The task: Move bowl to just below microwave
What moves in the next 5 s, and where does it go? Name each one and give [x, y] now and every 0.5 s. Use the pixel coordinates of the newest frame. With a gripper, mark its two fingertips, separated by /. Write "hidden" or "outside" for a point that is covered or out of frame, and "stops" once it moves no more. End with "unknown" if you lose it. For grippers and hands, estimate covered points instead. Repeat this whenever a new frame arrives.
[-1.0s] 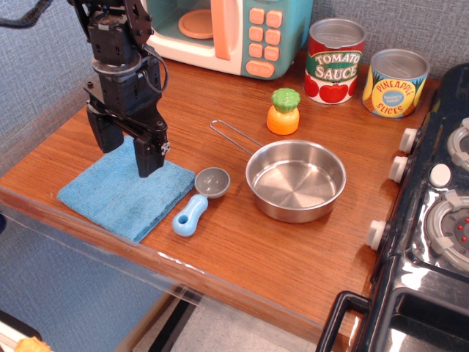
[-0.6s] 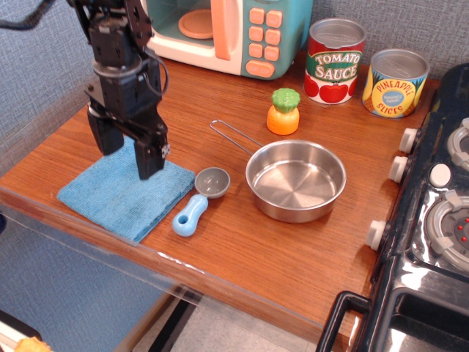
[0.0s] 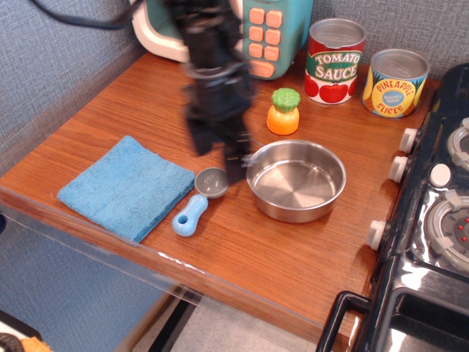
small steel pan with wire handle: [295, 179] [302, 181] [314, 186] [313, 187] [309, 188] [253, 137] [173, 87] [176, 96] [174, 105] stops
black robot gripper: [203, 153]/[234, 182] [278, 168]/[304, 204] [319, 204]/[341, 244] [320, 213]/[338, 240] [327, 226]/[333, 234] [279, 170]/[285, 177] [204, 114]/[211, 120] [202, 119]/[209, 126] [195, 129]/[207, 138] [171, 111]/[209, 133] [160, 106]/[202, 126]

